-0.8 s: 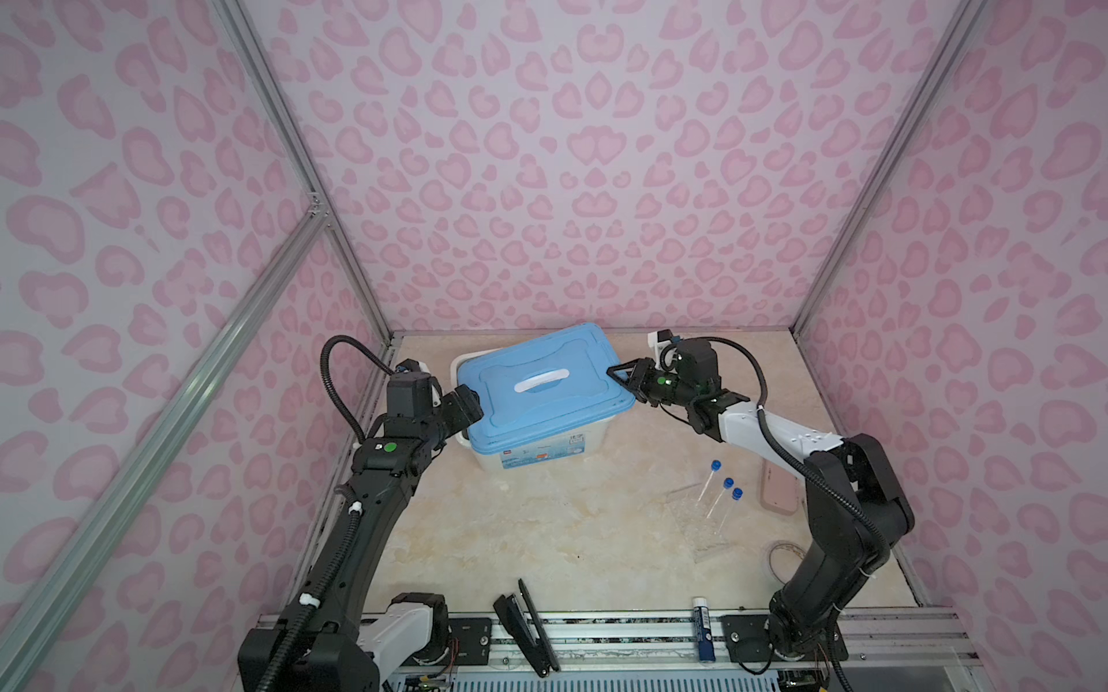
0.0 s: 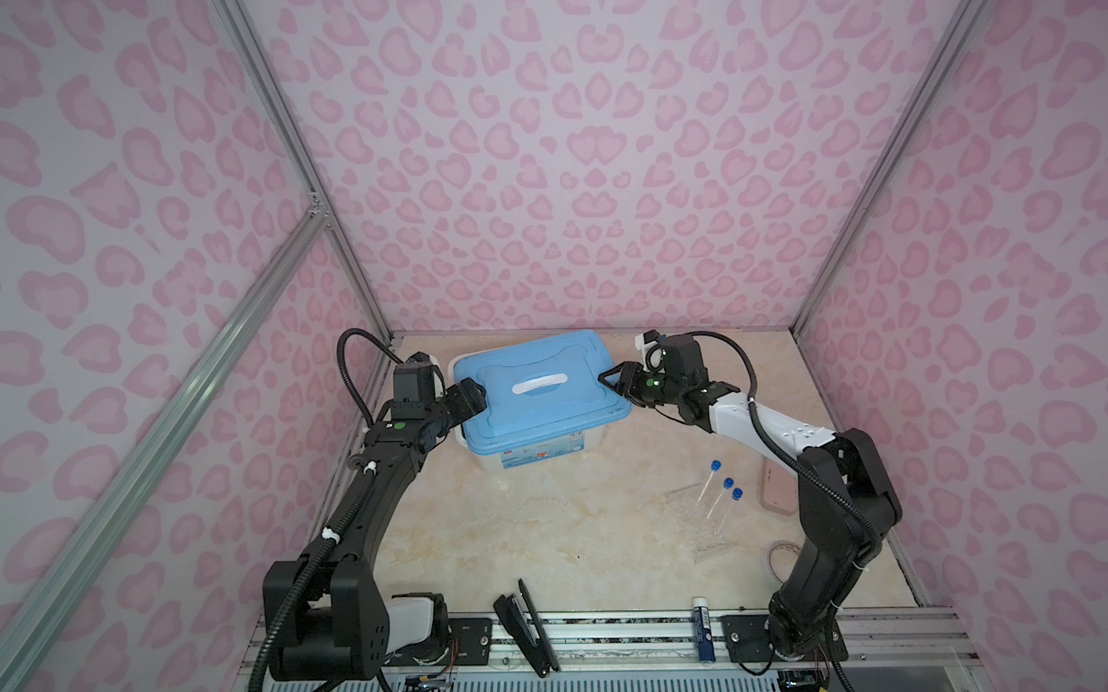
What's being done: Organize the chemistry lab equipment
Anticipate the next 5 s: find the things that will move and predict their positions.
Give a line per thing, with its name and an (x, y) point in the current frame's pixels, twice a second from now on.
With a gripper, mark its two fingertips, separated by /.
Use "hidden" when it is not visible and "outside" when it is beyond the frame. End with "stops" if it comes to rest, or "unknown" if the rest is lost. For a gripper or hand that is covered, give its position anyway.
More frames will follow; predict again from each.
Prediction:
white plastic storage box: (533, 408) (533, 408) (533, 408) (540, 409) (547, 410) (547, 410) (549, 409) stops
robot's left gripper: (453, 407)/(483, 390) (452, 405)/(481, 389) (452, 402)/(472, 391) (452, 396)/(469, 386) (460, 393)/(481, 379) (460, 408)/(484, 390) (465, 402)/(481, 392) (470, 398)/(487, 391) stops
robot's right gripper: (599, 377)/(612, 384) (590, 379)/(607, 385) (584, 378)/(604, 384) (582, 375)/(602, 380) (603, 392)/(626, 395) (602, 391)/(623, 395) (601, 391)/(622, 394) (606, 391)/(630, 394) (610, 390)/(640, 397) (611, 387)/(630, 391) (612, 388)/(630, 388)

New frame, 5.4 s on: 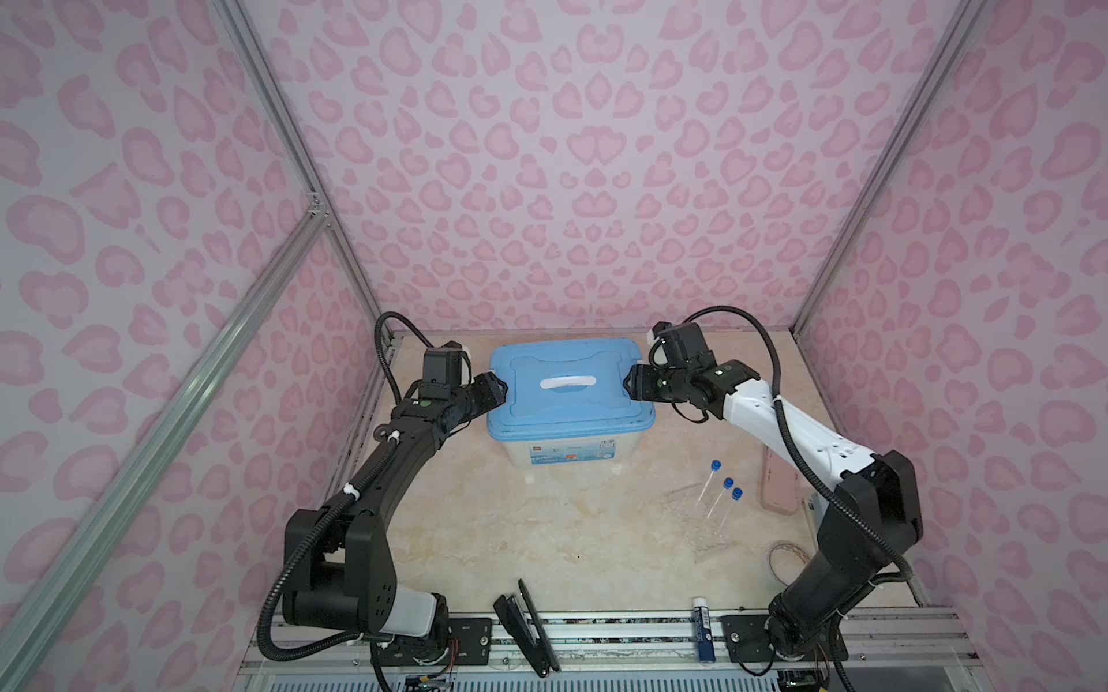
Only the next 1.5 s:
robot's left gripper: (489, 396)/(507, 386) (415, 398)/(455, 379) (398, 442)/(441, 422) (412, 431)/(454, 420)
robot's right gripper: (623, 383)/(649, 385) (703, 361)/(743, 366) (759, 407)/(797, 418) (738, 425)/(775, 431)

